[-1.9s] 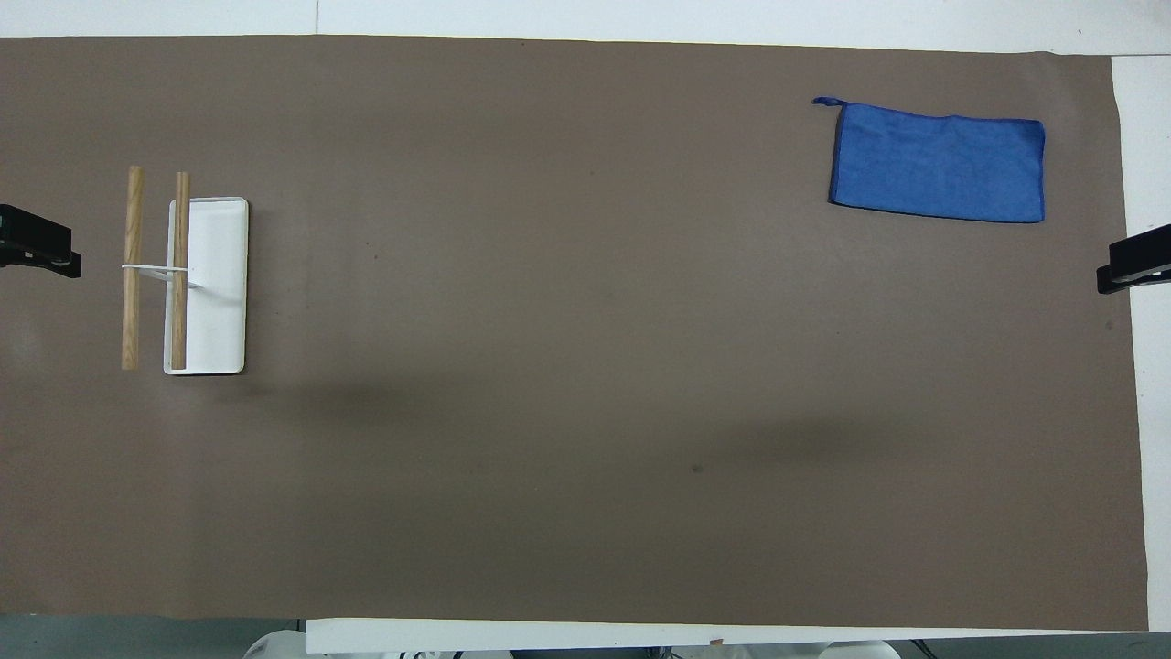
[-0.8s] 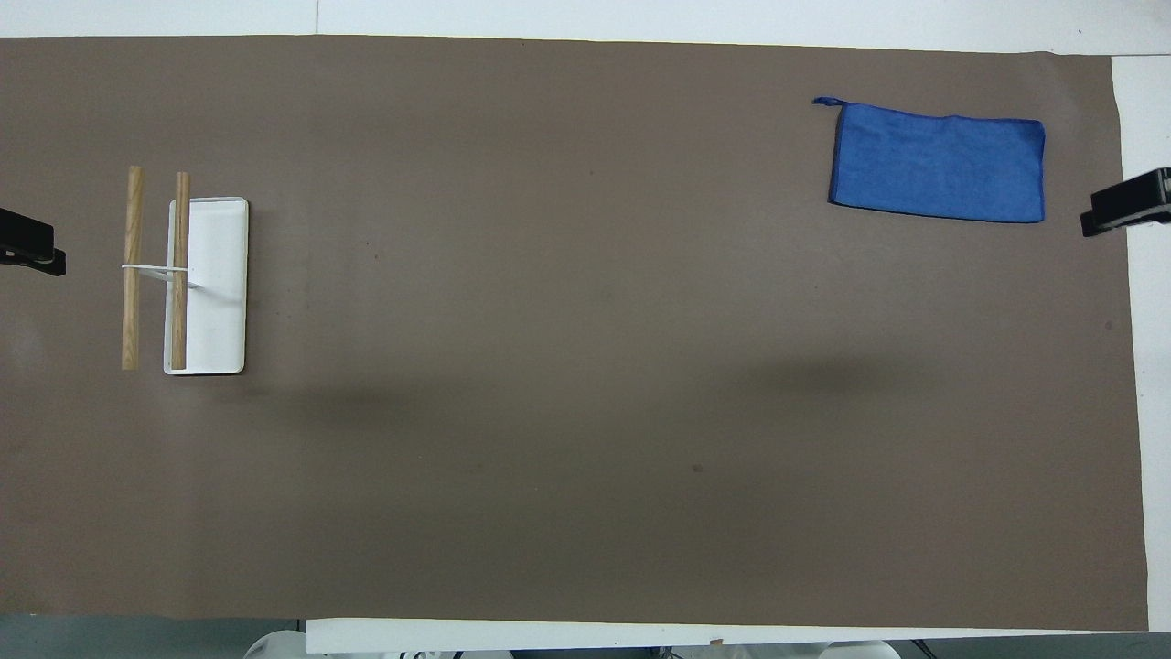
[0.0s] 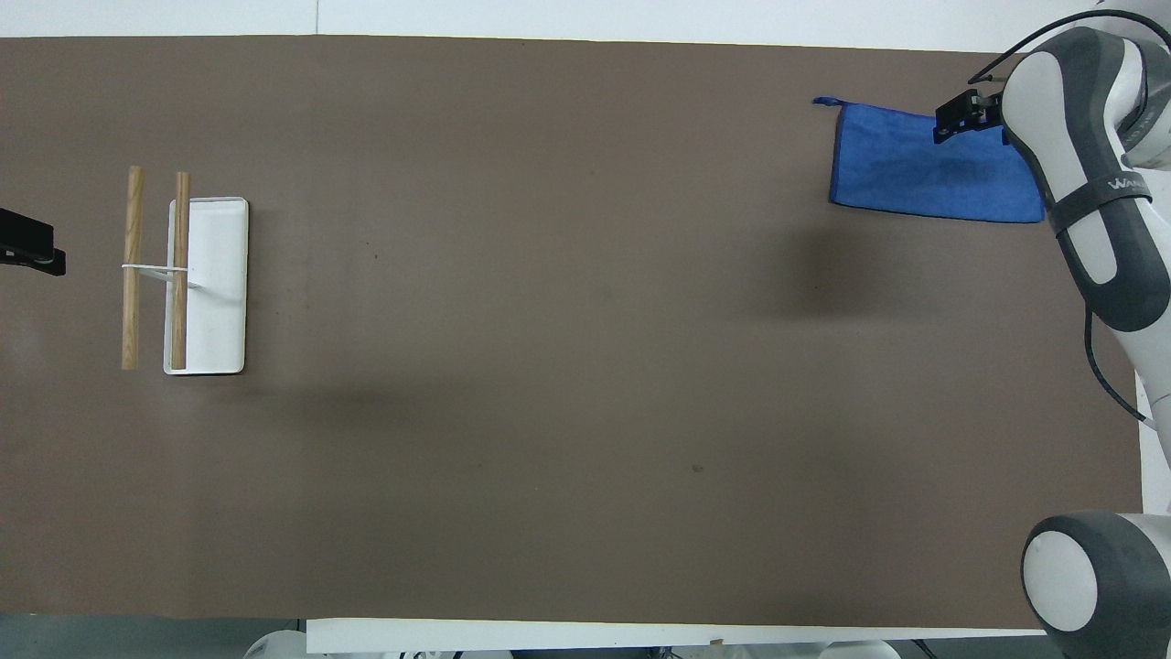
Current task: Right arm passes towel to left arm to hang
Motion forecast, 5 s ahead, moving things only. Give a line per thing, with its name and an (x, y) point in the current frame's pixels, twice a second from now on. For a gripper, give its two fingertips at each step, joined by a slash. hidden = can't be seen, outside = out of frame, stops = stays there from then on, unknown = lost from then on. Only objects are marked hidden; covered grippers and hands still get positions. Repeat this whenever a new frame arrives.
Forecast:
blue towel: (937, 163) (937, 163) (937, 163) (937, 163) (934, 166) (920, 181) (828, 198) (670, 230) (550, 270) (497, 273) (490, 271)
robot's left gripper: (52, 261)/outside (52, 261)/outside (53, 262)/outside (45, 263)/outside (29, 266)/outside (29, 269)/outside (37, 272)/outside (175, 254)/(100, 313) (290, 216)/(269, 306) (396, 221)/(405, 314) (416, 236)/(423, 301)
robot's right gripper: (1000, 140)/(936, 139) (968, 175)/(908, 174) (967, 181)/(908, 181) (966, 175)/(908, 175) (959, 184)/(923, 183) (939, 192)/(934, 192) (860, 186)/(855, 185) (693, 192)/(688, 187) (569, 229)/(565, 222) (518, 229)/(515, 222) (520, 228)/(517, 220)

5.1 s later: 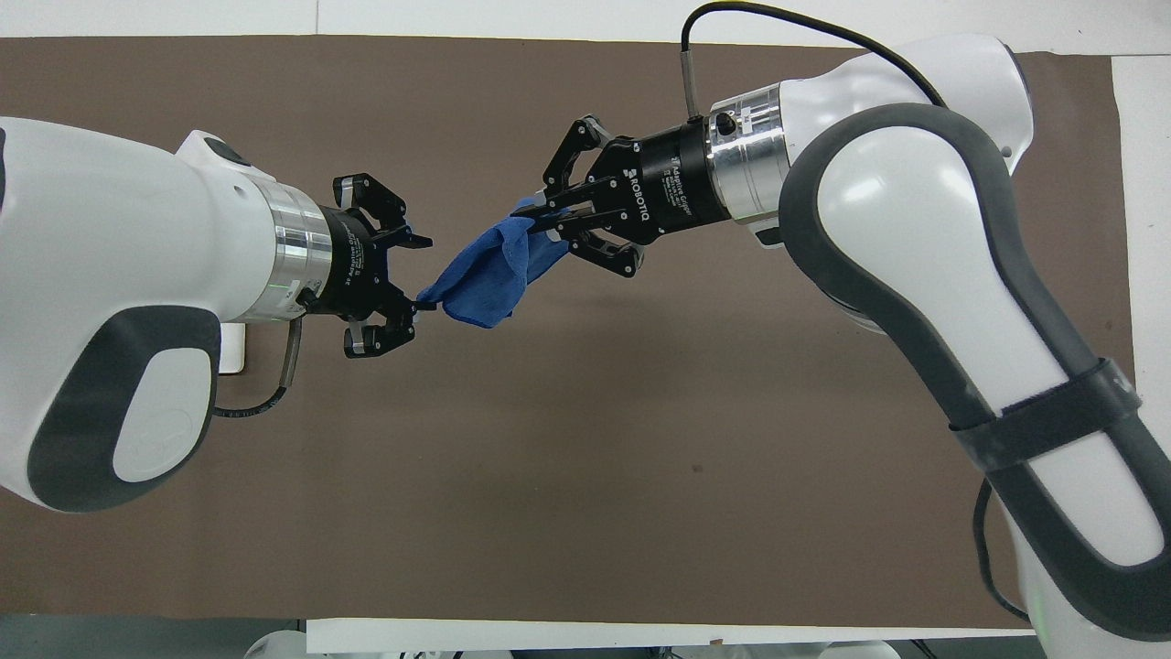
blue towel: (490, 271) (491, 271) (492, 268) (453, 267) (352, 277) (267, 315) (240, 266) (214, 255) (137, 249) (146, 261) (140, 262)
robot's left gripper: (418, 238)/(423, 298) (427, 252)/(430, 286) (425, 265)/(426, 267) (399, 240)/(399, 243) (298, 231)/(298, 233) (189, 255)/(188, 257) (115, 219)/(113, 220) (67, 182)/(65, 184) outside outside outside
robot's right gripper: (520, 228)/(517, 220) (520, 228)/(517, 220) (520, 227)/(517, 220) (534, 244)/(513, 196) (739, 221)/(671, 186) (1003, 175)/(917, 170) outside/(1142, 188) outside/(1112, 220) (1166, 246)/(1050, 240) (1168, 251)/(1053, 245) (1158, 258)/(1043, 254)

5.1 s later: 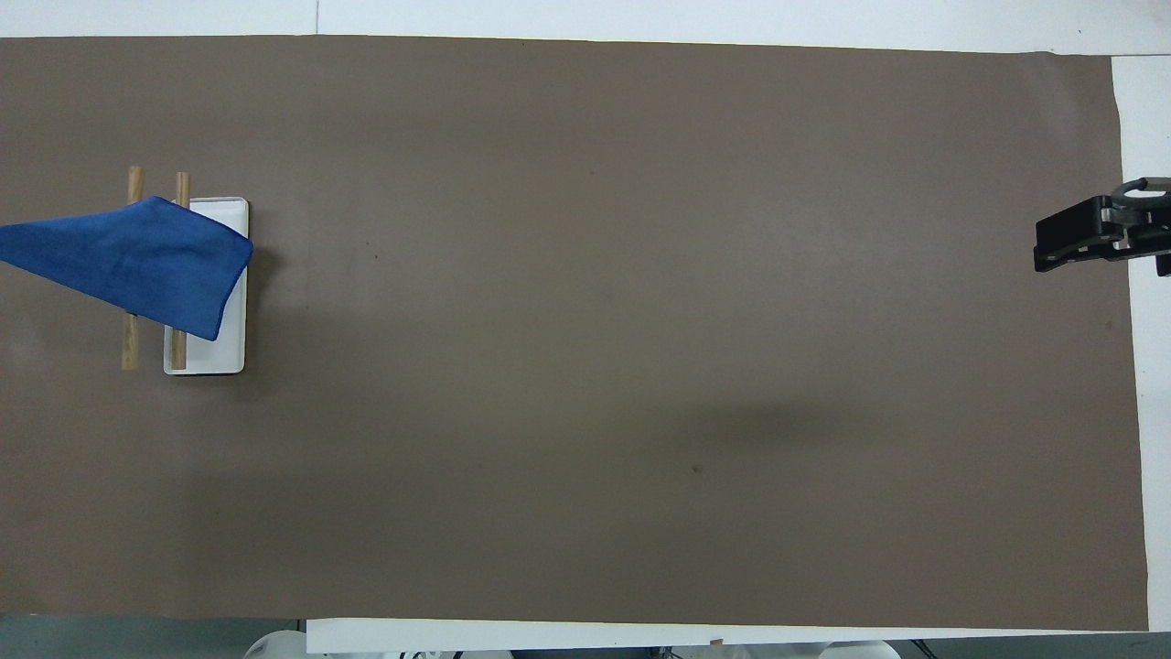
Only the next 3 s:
blue towel: (139, 262) (141, 260) (134, 257) (160, 256) (172, 256) stops
robot's left gripper: outside outside outside outside (16, 229)/outside (6, 282)/outside outside

